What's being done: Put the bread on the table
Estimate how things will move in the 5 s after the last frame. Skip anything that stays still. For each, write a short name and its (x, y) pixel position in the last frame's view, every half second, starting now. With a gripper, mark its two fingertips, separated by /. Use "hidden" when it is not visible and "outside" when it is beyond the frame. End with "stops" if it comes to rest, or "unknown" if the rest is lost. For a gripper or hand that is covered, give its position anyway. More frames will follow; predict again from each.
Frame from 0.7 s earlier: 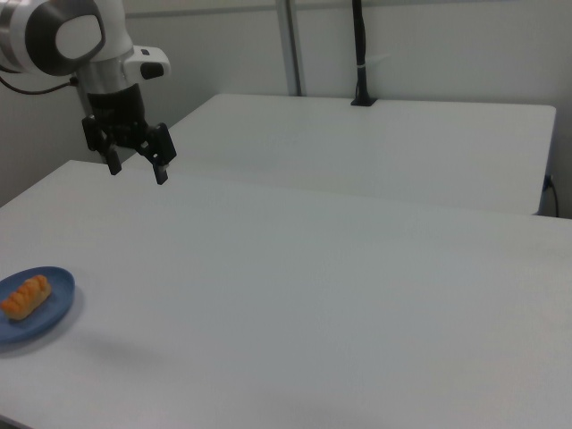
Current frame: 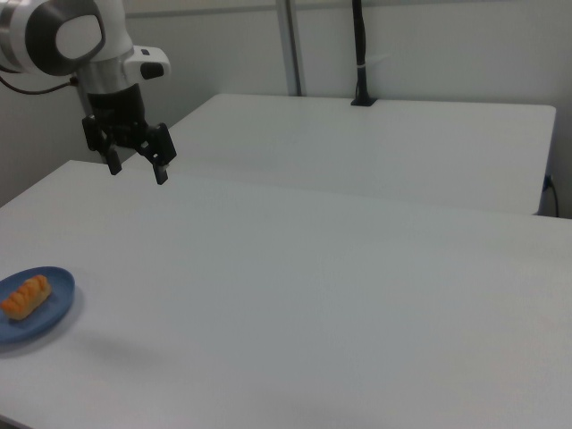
golden bread loaf: (26, 298) (26, 298) (26, 298) (26, 298) (26, 298) (26, 298) (26, 298) (27, 297) (28, 297) (28, 296) (48, 261)
gripper: (162, 181)/(120, 173) (150, 189)/(108, 180) (99, 189)/(56, 183) (24, 211)/outside (6, 245)/outside (8, 278)/outside (22, 289)/outside (41, 299)/(9, 291) (39, 305)/(12, 299) (31, 304)/(23, 302) (44, 273)/(36, 271)

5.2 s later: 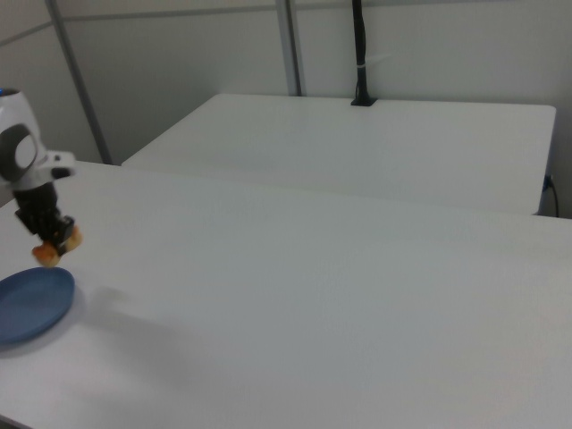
golden bread loaf: (57, 245) (129, 214) (193, 197) (238, 214) (283, 232) (302, 239) stops
gripper: (61, 253)/(53, 251) (137, 203)/(128, 200) (200, 198)/(190, 197) (253, 213)/(242, 213) (302, 237)/(291, 237) (315, 244)/(299, 244) (322, 242)/(290, 244) (316, 211)/(280, 214) (269, 185)/(232, 183) (184, 176)/(147, 166) (152, 182)/(114, 170)

